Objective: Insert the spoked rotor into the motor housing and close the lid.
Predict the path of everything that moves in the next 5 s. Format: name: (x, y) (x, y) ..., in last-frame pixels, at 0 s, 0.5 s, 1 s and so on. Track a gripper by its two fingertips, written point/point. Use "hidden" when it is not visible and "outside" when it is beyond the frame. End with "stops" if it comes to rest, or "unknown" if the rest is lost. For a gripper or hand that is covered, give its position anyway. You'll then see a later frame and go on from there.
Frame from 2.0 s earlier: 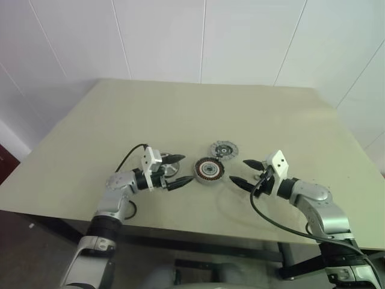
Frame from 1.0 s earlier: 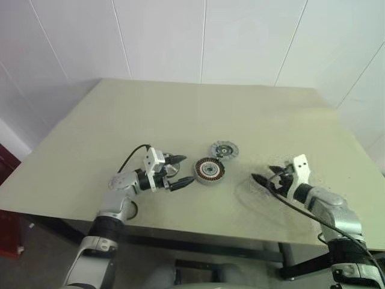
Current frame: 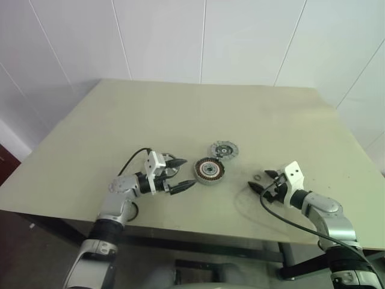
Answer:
small metal ring: (257, 177) (257, 177) (218, 151) (202, 162) (208, 169) stops
left gripper: (187, 161)/(197, 181) (187, 161)/(197, 182) (179, 155)/(190, 173) (177, 157)/(188, 176) (178, 158)/(190, 177) (179, 159)/(191, 178) stops
right gripper: (264, 171)/(248, 182) (257, 175)/(253, 179) (218, 148)/(215, 153) (202, 159)/(199, 163) (208, 166)/(206, 169) (209, 166)/(206, 170) (209, 166)/(206, 170) (209, 166)/(206, 169) (209, 165)/(205, 170) (212, 162)/(204, 172) (209, 165)/(205, 169)

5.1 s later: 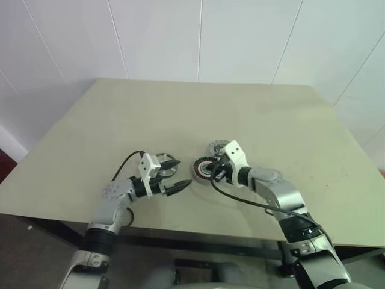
spoked rotor: (165, 166) (162, 166) (162, 166) (161, 166) (163, 165) (167, 164) (167, 164) (189, 160) (210, 160) (213, 164) (215, 166)
left gripper: (181, 161)/(192, 180) (180, 162)/(192, 181) (173, 159)/(184, 175) (146, 153)/(153, 154) (153, 167)/(154, 171) (161, 159)/(159, 164) (160, 161)/(159, 163) (182, 156)/(181, 158) (203, 155)/(202, 158) (208, 158)/(207, 160) (210, 159)/(209, 163)
right gripper: (208, 165)/(206, 168) (205, 165)/(202, 168) (206, 164)/(203, 167) (210, 156)/(208, 159) (213, 155)/(212, 158) (214, 155)/(213, 157) (215, 154)/(215, 157) (227, 157)/(227, 160) (238, 161)/(238, 163) stops

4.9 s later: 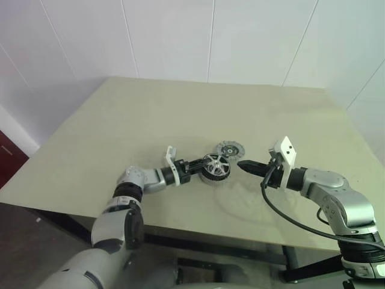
spoked rotor: (215, 166) (212, 166) (210, 169) (210, 168) (208, 168) (207, 168) (207, 168) (207, 167) (209, 168) (208, 180) (202, 181)
round motor housing: (215, 171) (212, 169) (209, 171) (209, 171) (208, 170) (206, 170) (206, 170) (207, 170) (209, 171) (208, 182) (202, 182)
round grey lid: (230, 151) (224, 144) (223, 149) (222, 149) (221, 148) (220, 148) (220, 148) (222, 150) (235, 163) (243, 183) (236, 180)
left gripper: (211, 159)/(210, 162) (208, 161)/(206, 166) (189, 170)/(191, 172) (217, 156)/(217, 159) (210, 156)/(210, 159) (180, 160)/(180, 162) (175, 162)/(175, 164) (173, 160)/(174, 161) (174, 158)/(175, 160) (176, 162)/(176, 164) (178, 167)/(178, 169)
right gripper: (238, 162)/(237, 164) (238, 162)/(237, 164) (232, 160)/(231, 163) (230, 159)/(230, 161) (223, 158)/(223, 161) (212, 162)/(211, 175) (220, 164)/(221, 186) (218, 163)/(219, 179) (216, 165)/(213, 183) (215, 166)/(214, 183) (208, 135)/(209, 151)

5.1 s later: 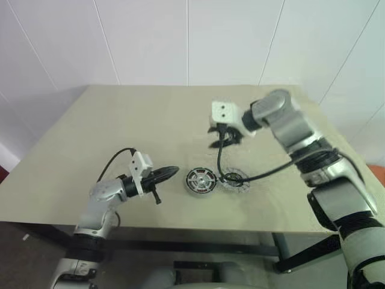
round grey lid: (235, 179) (235, 179) (235, 180) (233, 178) (231, 175) (231, 170) (232, 172) (234, 174) (232, 172) (226, 163) (208, 169)
left gripper: (179, 167)/(179, 169) (183, 166)/(183, 168) (183, 167)/(183, 168) (184, 167)/(184, 169) (186, 167)/(186, 170) (188, 167)/(188, 169) (190, 166)/(190, 168) (191, 165)/(191, 167) (191, 164)/(191, 167) (192, 165)/(192, 168) (189, 162)/(189, 164)
right gripper: (208, 131)/(209, 147) (257, 154)/(259, 166) (254, 178)/(254, 184) (250, 183)/(249, 186) (248, 179)/(247, 182) (248, 163)/(247, 165) (251, 167)/(251, 170) (253, 171)/(253, 174) (244, 174)/(244, 177) (232, 163)/(231, 166) (209, 162)/(208, 164)

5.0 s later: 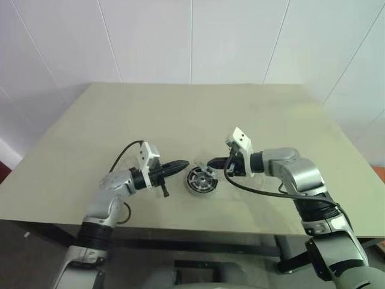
round grey lid: (206, 170) (201, 178) (202, 179) (201, 179) (200, 179) (200, 179) (200, 179) (201, 178) (201, 176) (202, 176) (200, 173)
right gripper: (208, 162)/(207, 164) (197, 175)/(196, 178) (207, 167)/(205, 171) (210, 165)/(201, 178) (208, 165)/(197, 181) (206, 166)/(196, 183) (204, 167)/(194, 185) (204, 166)/(195, 183) (206, 165)/(197, 182) (210, 167)/(202, 182) (215, 167)/(209, 177)

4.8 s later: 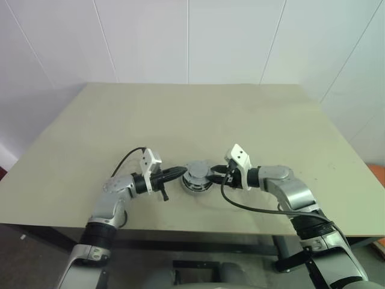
left gripper: (187, 168)/(187, 170) (187, 168)/(187, 170) (175, 157)/(176, 159) (169, 151)/(170, 153) (169, 154)/(169, 156) (166, 163)/(166, 165) (164, 171)/(164, 173) (165, 173)/(165, 175) (168, 174)/(168, 176) (172, 175)/(172, 176) (181, 173)/(181, 175)
right gripper: (210, 169)/(205, 177) (222, 166)/(215, 178) (209, 162)/(198, 179) (203, 160)/(190, 179) (204, 161)/(189, 178) (204, 163)/(190, 180) (203, 166)/(191, 181) (204, 166)/(192, 182) (205, 166)/(193, 182) stops

